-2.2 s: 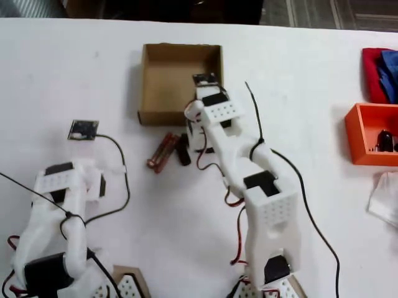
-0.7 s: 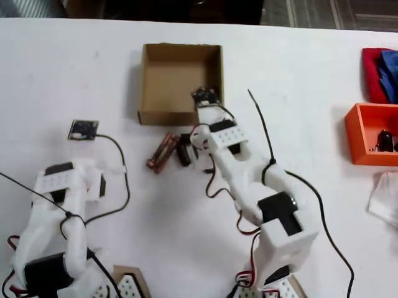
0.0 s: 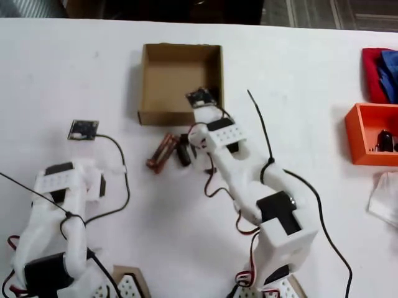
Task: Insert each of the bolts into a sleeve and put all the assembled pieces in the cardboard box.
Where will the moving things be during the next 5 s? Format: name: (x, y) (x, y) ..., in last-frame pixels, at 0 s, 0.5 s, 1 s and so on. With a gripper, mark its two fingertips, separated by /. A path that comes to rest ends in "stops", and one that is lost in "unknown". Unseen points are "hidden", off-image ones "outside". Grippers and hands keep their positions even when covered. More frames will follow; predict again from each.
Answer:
black sleeve: hidden hidden hidden hidden hidden (300, 146) (325, 158) (343, 166) stops
left gripper: (91, 189)/(97, 190) (91, 189)/(97, 190) (91, 189)/(97, 190) (91, 189)/(97, 190) (91, 189)/(97, 190) (94, 167)/(100, 169) (159, 148)/(166, 150) (212, 144)/(221, 146) (221, 142)/(233, 143) (221, 143)/(235, 145) (219, 147)/(233, 149)
right gripper: (200, 158)/(213, 153) (201, 158)/(213, 153) (201, 158)/(213, 153) (202, 157)/(212, 153) (210, 143)/(220, 140) (261, 142)/(273, 142) (317, 157)/(330, 161) (336, 163)/(348, 170) stops

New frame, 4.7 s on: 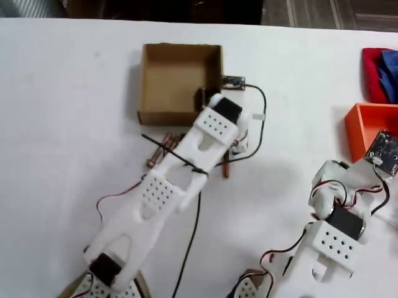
copper bolt: (226, 156) (222, 158) (219, 159) (210, 168) (203, 178) (204, 178) (206, 176) (209, 174) (210, 174) (211, 129) (179, 117)
black sleeve: (343, 166) (343, 166) (343, 166) (342, 166) (335, 165) (335, 165) (335, 165) (335, 165) (335, 165) (333, 166) (294, 145)
left gripper: (221, 145)/(236, 146) (219, 148)/(231, 150) (216, 152)/(227, 155) (210, 160)/(218, 164) (205, 166)/(212, 169) (205, 165)/(213, 169) (207, 163)/(215, 167) (209, 161)/(217, 165) (211, 162)/(218, 165) (210, 114)/(218, 116) (175, 115)/(185, 117)
right gripper: (336, 163)/(349, 169) (336, 163)/(349, 169) (336, 163)/(349, 169) (335, 163)/(347, 169) (328, 163)/(341, 169) (328, 163)/(341, 169) (328, 163)/(341, 169) (328, 163)/(341, 169) (328, 163)/(341, 169) (326, 164)/(339, 170) (287, 144)/(300, 146)

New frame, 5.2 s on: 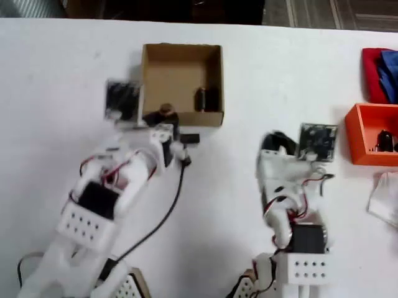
copper bolt: (166, 112) (167, 84) (211, 91) (219, 96) (219, 100) (218, 103) (218, 105) (223, 106) (223, 117) (224, 124) (225, 119)
black sleeve: (278, 136) (228, 125) (230, 126) (230, 127) (230, 127) (230, 127) (228, 128) (229, 127) (227, 127) (226, 128) (226, 123)
left gripper: (161, 115)/(172, 118) (161, 83)/(173, 86) (204, 89)/(217, 93) (212, 94)/(224, 98) (211, 98)/(224, 103) (211, 103)/(224, 107) (211, 105)/(223, 110) (217, 108)/(228, 112) (215, 115)/(233, 122) (189, 111)/(215, 123) (127, 115)/(150, 128)
right gripper: (271, 136)/(284, 137) (220, 127)/(234, 124) (222, 127)/(236, 125) (222, 128)/(236, 125) (222, 128)/(235, 126) (221, 128)/(235, 126) (220, 129)/(234, 127) (221, 129)/(235, 126) (221, 129)/(234, 126) (219, 130)/(234, 127) (219, 124)/(233, 122)

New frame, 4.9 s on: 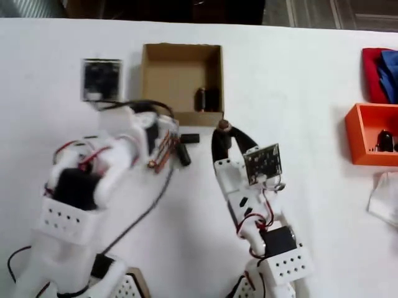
copper bolt: (224, 127) (229, 89) (206, 85) (196, 89) (193, 95) (188, 98) hidden hidden hidden (190, 99) hidden
black sleeve: (225, 130) (229, 94) hidden hidden hidden hidden hidden hidden hidden (190, 102) hidden
left gripper: (146, 104)/(170, 121) (52, 156)/(69, 156) (58, 185)/(73, 186) (67, 200)/(80, 202) stops
right gripper: (218, 131)/(232, 129) (222, 95)/(236, 92) (200, 77)/(211, 76) (191, 82)/(201, 81) (188, 88)/(199, 87) (183, 95)/(194, 94) (184, 99)/(195, 98) (182, 102)/(196, 100) (184, 94)/(199, 93) (188, 81)/(203, 79) (177, 138)/(192, 133)

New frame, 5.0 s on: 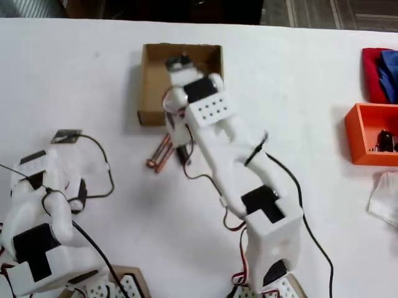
black sleeve: (183, 155) (183, 155) (183, 155) (183, 155) hidden hidden hidden (289, 153) stops
left gripper: (69, 199)/(82, 201) (69, 198)/(82, 199) (69, 198)/(82, 199) (69, 197)/(82, 198) (71, 192)/(84, 194) (103, 178)/(115, 182) (142, 162)/(154, 168) (167, 148)/(178, 156) (161, 143)/(172, 150) (162, 143)/(172, 150) (165, 143)/(176, 150)
right gripper: (177, 138)/(192, 133) (175, 154)/(188, 147) (176, 156)/(188, 149) (182, 157)/(193, 152) (209, 164)/(219, 159) (236, 162)/(248, 160) (264, 158)/(277, 159) (281, 156)/(295, 158) stops

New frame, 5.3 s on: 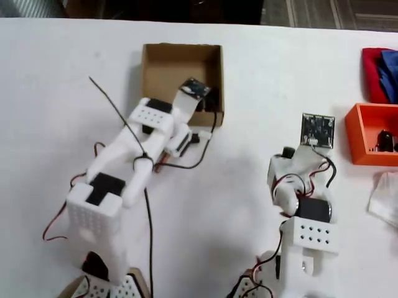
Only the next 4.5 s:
copper bolt: (167, 154) (170, 155) (169, 155) (139, 164) (110, 173) (107, 171) (111, 167) (111, 165) (105, 162) hidden
black sleeve: (289, 153) (289, 153) (289, 153) (289, 153) (289, 153) (289, 153) (289, 153) (289, 153) (286, 152) (278, 151)
left gripper: (167, 143)/(178, 150) (171, 145)/(178, 150) (170, 147)/(177, 151) (140, 155)/(146, 158) (109, 163)/(116, 165) (105, 160)/(113, 162) (109, 156)/(116, 157) (109, 154)/(116, 156) (101, 148)/(108, 149) (89, 137)/(97, 138)
right gripper: (281, 156)/(295, 158) (281, 156)/(295, 158) (281, 156)/(295, 158) (281, 156)/(295, 158) (281, 156)/(295, 158) (281, 156)/(295, 158) (281, 156)/(295, 158) (281, 156)/(295, 158) (279, 156)/(293, 158) (270, 155)/(285, 156)

